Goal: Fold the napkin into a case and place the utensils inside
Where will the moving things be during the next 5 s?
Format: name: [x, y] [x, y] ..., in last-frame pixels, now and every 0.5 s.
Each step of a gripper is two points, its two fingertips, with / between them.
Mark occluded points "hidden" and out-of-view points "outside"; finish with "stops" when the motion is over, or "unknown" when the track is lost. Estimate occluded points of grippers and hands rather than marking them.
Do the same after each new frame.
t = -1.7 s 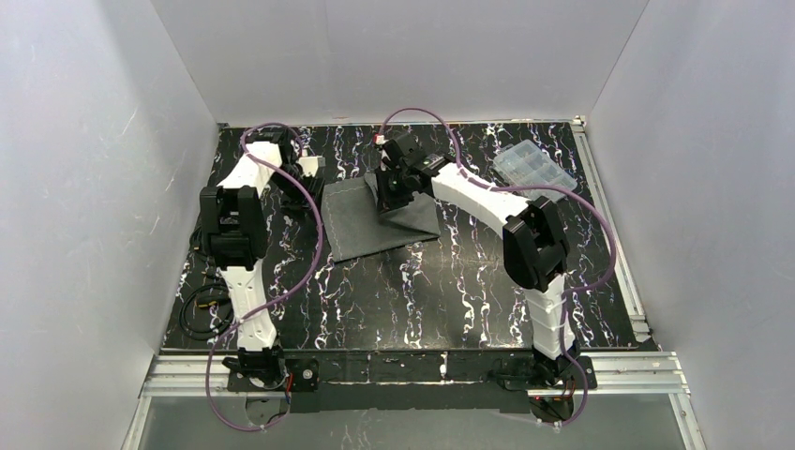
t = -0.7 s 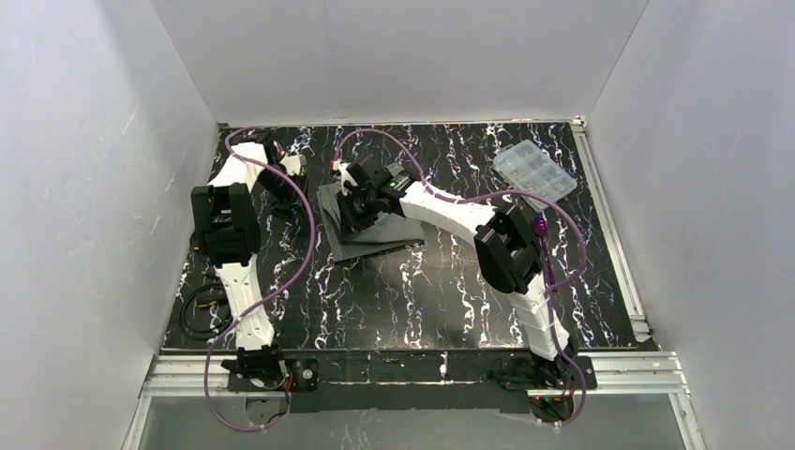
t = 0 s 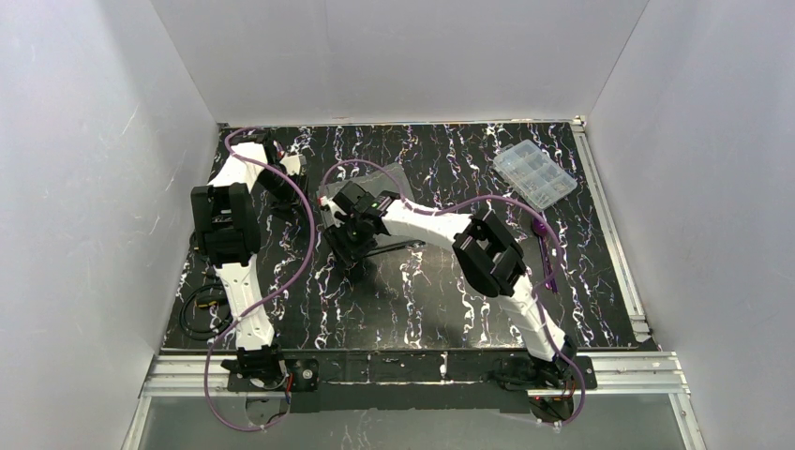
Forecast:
robot's left gripper: [297, 223]/[311, 220] [298, 223]/[311, 220] [297, 220]/[310, 218] [298, 220]/[310, 217] [298, 220]/[310, 217] [309, 202]/[321, 199] [324, 204]/[338, 202] [326, 203]/[337, 202] [329, 196]/[338, 195] stops
robot's right gripper: [341, 269]/[355, 259] [333, 268]/[351, 258] [346, 232]/[351, 231] [339, 255]/[343, 254] [334, 256]/[342, 254] [382, 181]/[392, 184] [408, 222]/[425, 225] [416, 217]/[432, 221] [413, 211]/[427, 215] [409, 215]/[423, 219] [408, 218]/[422, 221]

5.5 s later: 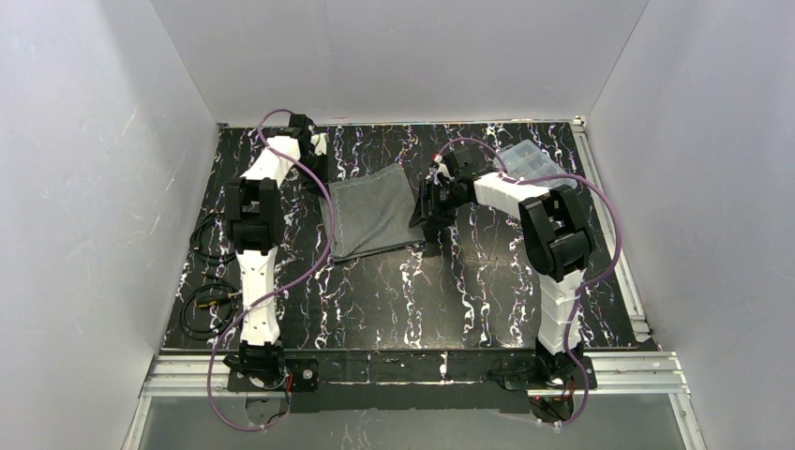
robot's left gripper: [330, 197]/[332, 197] [330, 197]/[335, 196] [331, 193]/[337, 192] [331, 188]/[338, 186] [333, 185]/[337, 184] [333, 187]/[334, 187] [327, 183]/[336, 182] [328, 184]/[339, 181] [334, 183]/[338, 182] stops

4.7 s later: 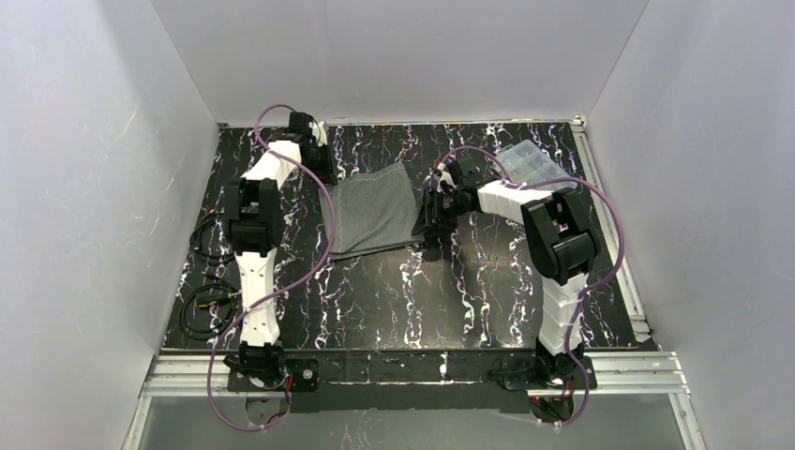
robot's left gripper: [337, 183]/[339, 182] [327, 175]/[329, 175] [320, 186]/[322, 186] [319, 186]/[321, 186] [319, 187]/[320, 187] [313, 177]/[344, 180] [355, 226]/[370, 234] [350, 232]/[358, 241] stops
robot's right gripper: [412, 233]/[424, 236] [411, 233]/[425, 236] [414, 229]/[431, 234] [395, 177]/[405, 181] [389, 187]/[397, 193] [391, 189]/[398, 195] [396, 196]/[403, 202] [400, 208]/[408, 215] [394, 196]/[400, 203] [401, 181]/[405, 189] [403, 183]/[408, 191]

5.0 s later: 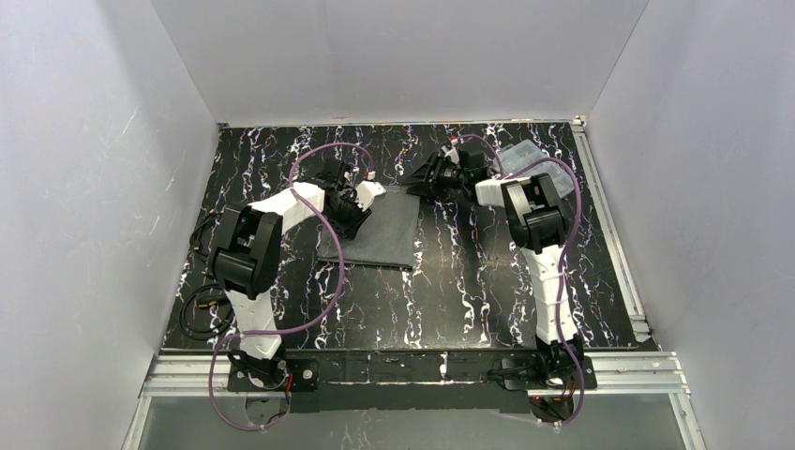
robot's left gripper: [349, 232]/[353, 237] [349, 232]/[352, 236] [349, 232]/[352, 236] [349, 232]/[352, 236] [349, 232]/[352, 236] [347, 232]/[350, 235] [361, 235]/[369, 240] [377, 263]/[382, 262] [357, 262]/[361, 262] [326, 258]/[330, 258] [295, 253]/[300, 253]
robot's right gripper: [403, 182]/[408, 191] [400, 203]/[406, 210] [396, 235]/[399, 240] [397, 226]/[400, 231] [391, 244]/[395, 249] [393, 259]/[396, 263] stops

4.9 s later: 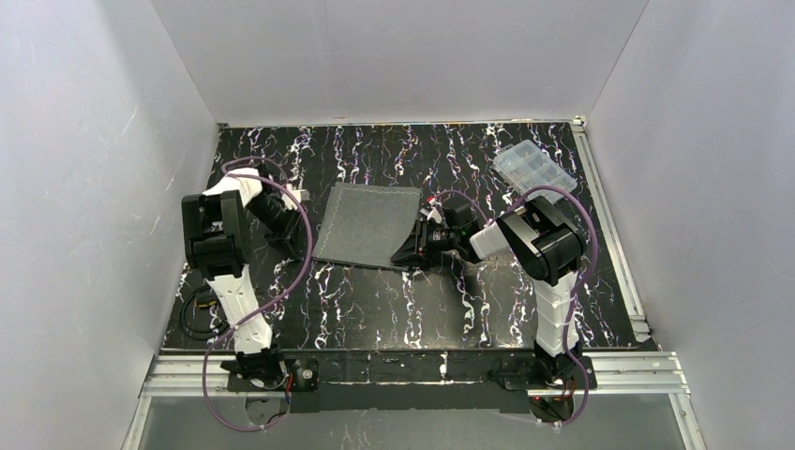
grey cloth napkin: [369, 226] [369, 226] [369, 226] [369, 226] [373, 229] [379, 234] [386, 239] stops
robot's left gripper: [296, 257]/[300, 257] [330, 226]/[334, 227] [332, 244]/[336, 245] [328, 247]/[332, 248] [327, 241]/[337, 244] [321, 220]/[333, 222] [330, 205]/[341, 207] [361, 183]/[374, 188] [370, 191]/[384, 197] [379, 196]/[388, 200] [382, 195]/[386, 198]
robot's right gripper: [392, 259]/[396, 262] [390, 252]/[396, 258] [388, 188]/[393, 195] [395, 201]/[398, 207] [392, 188]/[396, 194] [401, 203]/[406, 207] [425, 235]/[430, 239] [414, 216]/[422, 221] [416, 220]/[423, 225] [416, 232]/[423, 236] [415, 232]/[421, 236]

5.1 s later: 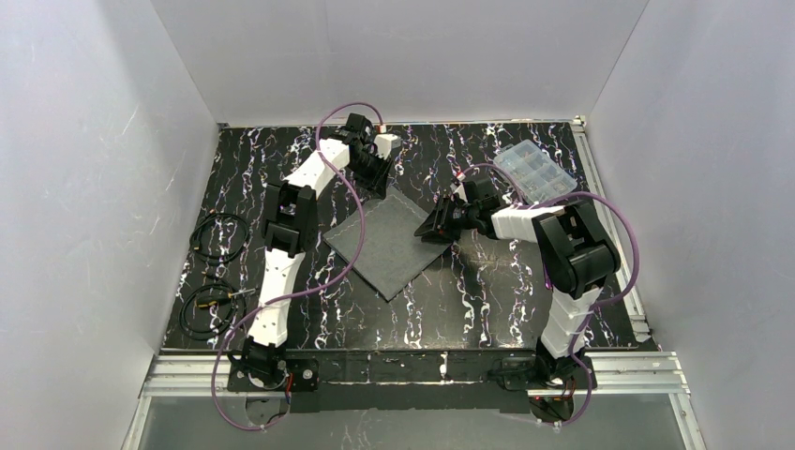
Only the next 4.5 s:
robot's left gripper: [382, 195]/[386, 197] [383, 197]/[385, 198] [384, 199]/[385, 200] [385, 203]/[386, 204] [389, 217]/[390, 219] [389, 231]/[389, 233] [389, 234]/[390, 237] [389, 234]/[390, 237] [385, 234]/[388, 246] [389, 228]/[393, 240]
robot's right gripper: [415, 233]/[421, 238] [415, 237]/[421, 242] [415, 238]/[421, 243] [415, 239]/[421, 243] [412, 235]/[420, 242] [412, 234]/[421, 244] [404, 225]/[412, 235] [399, 233]/[400, 235] stops

